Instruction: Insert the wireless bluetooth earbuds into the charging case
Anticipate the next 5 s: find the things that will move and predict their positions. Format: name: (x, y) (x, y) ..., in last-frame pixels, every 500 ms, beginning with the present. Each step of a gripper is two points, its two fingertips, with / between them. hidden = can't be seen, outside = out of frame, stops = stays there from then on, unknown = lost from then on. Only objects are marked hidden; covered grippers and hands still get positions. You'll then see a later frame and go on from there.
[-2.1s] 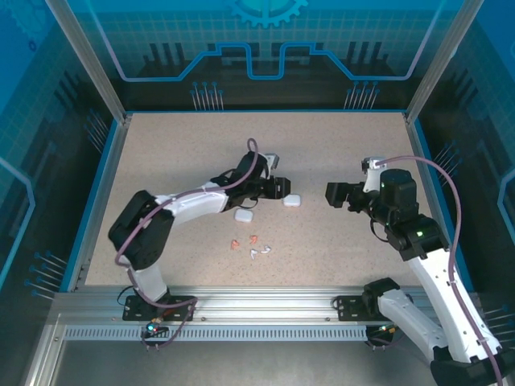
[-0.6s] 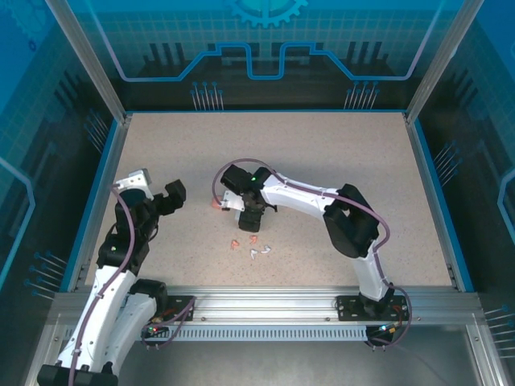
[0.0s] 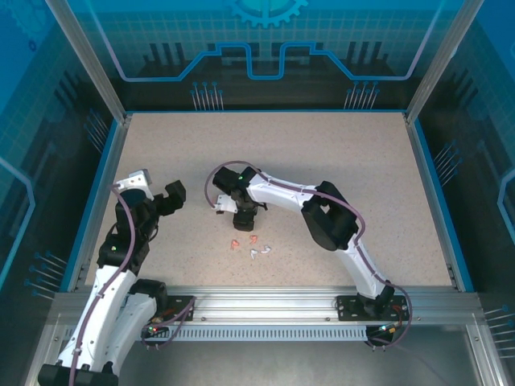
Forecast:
white charging case: hidden hidden (248, 212) hidden hidden hidden hidden hidden hidden hidden (254, 165)
robot's left gripper: (148, 192)/(176, 183) (150, 194)/(178, 185) (173, 196)/(196, 188) (211, 185)/(222, 182) (246, 192)/(253, 191) (257, 194)/(262, 193) (260, 196)/(264, 195) (261, 197)/(263, 197) (261, 184)/(263, 185) (254, 171)/(256, 175) (253, 166)/(255, 171)
robot's right gripper: (246, 226)/(249, 209) (247, 223)/(250, 212) (253, 218)/(256, 207) (266, 202)/(270, 190) (266, 199)/(270, 188) (265, 200)/(269, 188) (264, 201)/(268, 189) (264, 203)/(269, 190) (271, 196)/(287, 167) (275, 186)/(292, 161) (266, 169)/(279, 148)

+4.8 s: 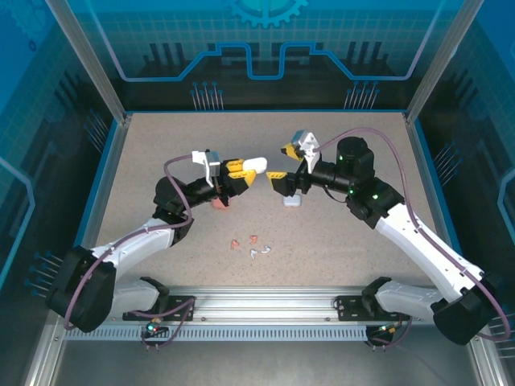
white charging case: (254, 166) (254, 164) (253, 163) (253, 164) (250, 167) (237, 175) (225, 183) (219, 188) stops
robot's left gripper: (253, 166)/(255, 171) (253, 166)/(255, 171) (252, 165)/(254, 170) (254, 167)/(256, 172) (250, 170)/(252, 175) (238, 173)/(241, 179) (222, 186)/(225, 192) (218, 192)/(221, 197) stops
robot's right gripper: (269, 173)/(282, 151) (263, 164)/(275, 145) (261, 158)/(273, 140) (261, 155)/(273, 137) (278, 156)/(296, 138) (301, 186)/(321, 180) (286, 228)/(305, 227) (265, 240)/(284, 238) (260, 245)/(278, 240) (263, 250)/(280, 244) (267, 254)/(284, 247)

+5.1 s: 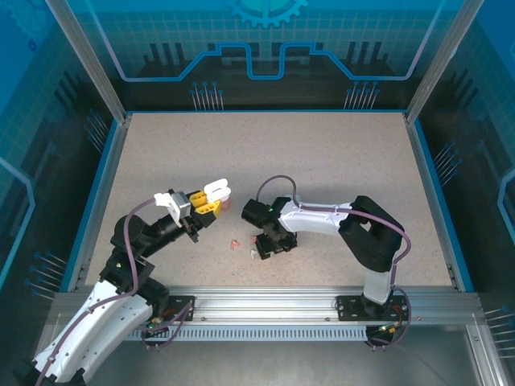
white charging case: (217, 191) (217, 191) (217, 191) (217, 191) (217, 191) (221, 190) (229, 185) (233, 181) (234, 179) stops
white earbud: hidden hidden hidden (272, 253) (273, 252) hidden (272, 180) (266, 178) (255, 174) (244, 170) (242, 171)
robot's left gripper: (216, 195)/(220, 200) (216, 195)/(220, 200) (216, 195)/(220, 200) (216, 195)/(220, 200) (216, 194)/(220, 200) (219, 194)/(222, 199) (228, 188)/(231, 192) (236, 183)/(239, 187) stops
robot's right gripper: (268, 254)/(285, 248) (272, 254)/(289, 247) (266, 251)/(280, 245) (267, 252)/(277, 248) (269, 252)/(276, 249) (269, 238)/(276, 234) (272, 198)/(279, 193) (257, 176)/(263, 168) (242, 172)/(247, 165) stops

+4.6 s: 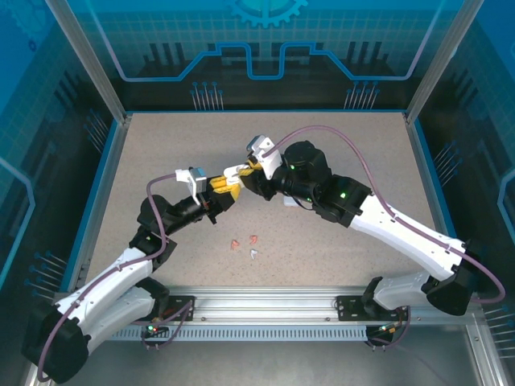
white charging case: (236, 177) (236, 177) (237, 177) (237, 177) (237, 176) (237, 176) (236, 176) (236, 176) (234, 177) (222, 178) (214, 184)
white earbud: (242, 169) (242, 171) (242, 174) (242, 175) (242, 175) (242, 175) (241, 175) (241, 175) (241, 176) (229, 177) (221, 183)
robot's left gripper: (236, 181)/(239, 185) (236, 181)/(239, 185) (236, 181)/(238, 185) (236, 181)/(239, 185) (236, 181)/(239, 185) (236, 180)/(239, 184) (236, 180)/(238, 184) (236, 180)/(238, 184) (234, 181)/(237, 185) (221, 181)/(224, 186) (213, 189)/(216, 194)
robot's right gripper: (242, 172)/(248, 165) (242, 171)/(249, 164) (242, 174)/(249, 167) (244, 175)/(256, 163) (254, 171)/(266, 160) (252, 176)/(262, 168) (250, 177)/(260, 169) (247, 178)/(257, 169) (255, 175)/(266, 165) (261, 222)/(275, 217) (252, 247)/(266, 244)

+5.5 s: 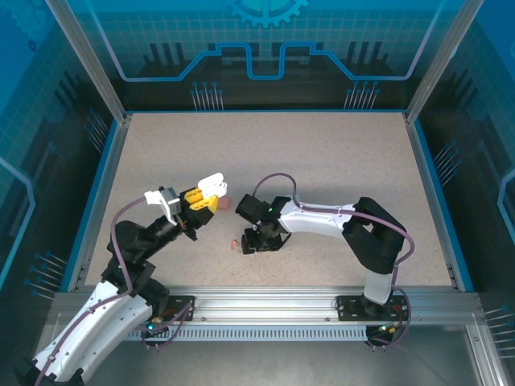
white charging case: (212, 187) (212, 187) (212, 187) (213, 188) (214, 189) (224, 184) (237, 178) (250, 177) (260, 178) stops
white earbud: (220, 186) (220, 186) (220, 187) (220, 187) (221, 188) (231, 183) (243, 177) hidden hidden hidden hidden
white earbud: (253, 253) (253, 253) (253, 253) (254, 254) (254, 252) (262, 220) (272, 179) (268, 169) (263, 168) (264, 173) (264, 177)
robot's left gripper: (213, 191)/(216, 196) (212, 191)/(216, 196) (213, 192)/(216, 196) (213, 192)/(216, 197) (213, 193)/(217, 197) (221, 188)/(224, 192) (234, 180)/(237, 184) (254, 183)/(258, 187) (260, 182)/(263, 187) stops
robot's right gripper: (249, 251)/(263, 250) (248, 253)/(260, 252) (248, 255)/(258, 254) (249, 255)/(258, 254) (250, 252)/(258, 250) (260, 221)/(268, 219) (272, 179)/(280, 177) (262, 169)/(269, 165) (259, 171)/(267, 167) (257, 177)/(265, 173) (259, 181)/(267, 176)

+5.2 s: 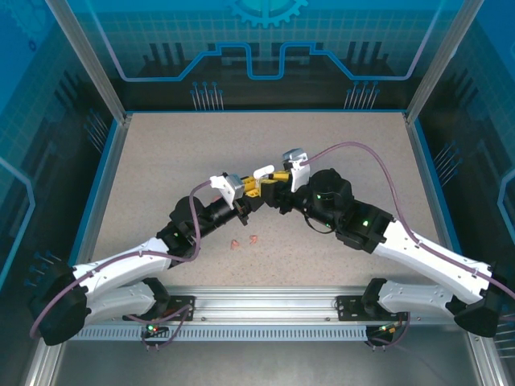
white charging case: (265, 178) (265, 178) (264, 179) (265, 181) (266, 184) (267, 187) (269, 192) hidden hidden hidden (268, 203)
robot's left gripper: (263, 182)/(267, 186) (263, 182)/(267, 186) (263, 183)/(267, 188) (264, 185)/(268, 190) (265, 185)/(268, 190) (265, 187)/(268, 192) (265, 191)/(268, 195) (260, 207)/(264, 208) (267, 205)/(271, 204) (267, 205)/(273, 203) (260, 207)/(271, 203)
robot's right gripper: (261, 182)/(270, 177) (265, 177)/(281, 168) (272, 173)/(291, 162) (259, 182)/(271, 173) (262, 180)/(272, 173) (271, 184)/(283, 175) (303, 182)/(331, 176) (319, 187)/(347, 186) (323, 190)/(351, 190) (322, 192)/(350, 192) (327, 194)/(355, 195)

